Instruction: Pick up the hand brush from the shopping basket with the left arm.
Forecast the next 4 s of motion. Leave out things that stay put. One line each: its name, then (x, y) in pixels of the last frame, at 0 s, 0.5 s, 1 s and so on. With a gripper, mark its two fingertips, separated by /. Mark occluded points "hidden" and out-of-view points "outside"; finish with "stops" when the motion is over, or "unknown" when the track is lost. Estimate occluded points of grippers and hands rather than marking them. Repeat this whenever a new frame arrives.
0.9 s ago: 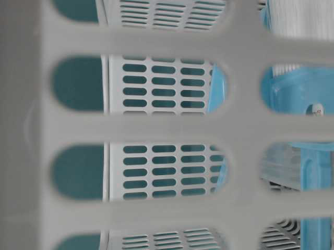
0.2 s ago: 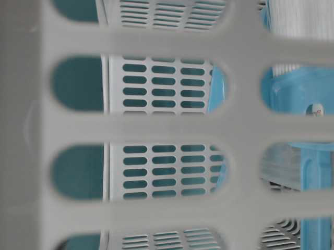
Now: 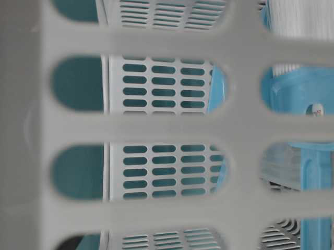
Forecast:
blue hand brush with white bristles: (307, 115) (307, 115) (307, 115) (307, 115) (307, 115) (307, 115) (307, 115) (311, 115) (188, 102)
black robot gripper: (91, 214)/(90, 228) (147, 192)/(151, 220) (227, 189)/(271, 221) (286, 191)/(325, 221) (313, 198)/(333, 227) (324, 203)/(333, 231) (329, 204)/(333, 229) (331, 206)/(333, 224) (233, 208)/(246, 232)

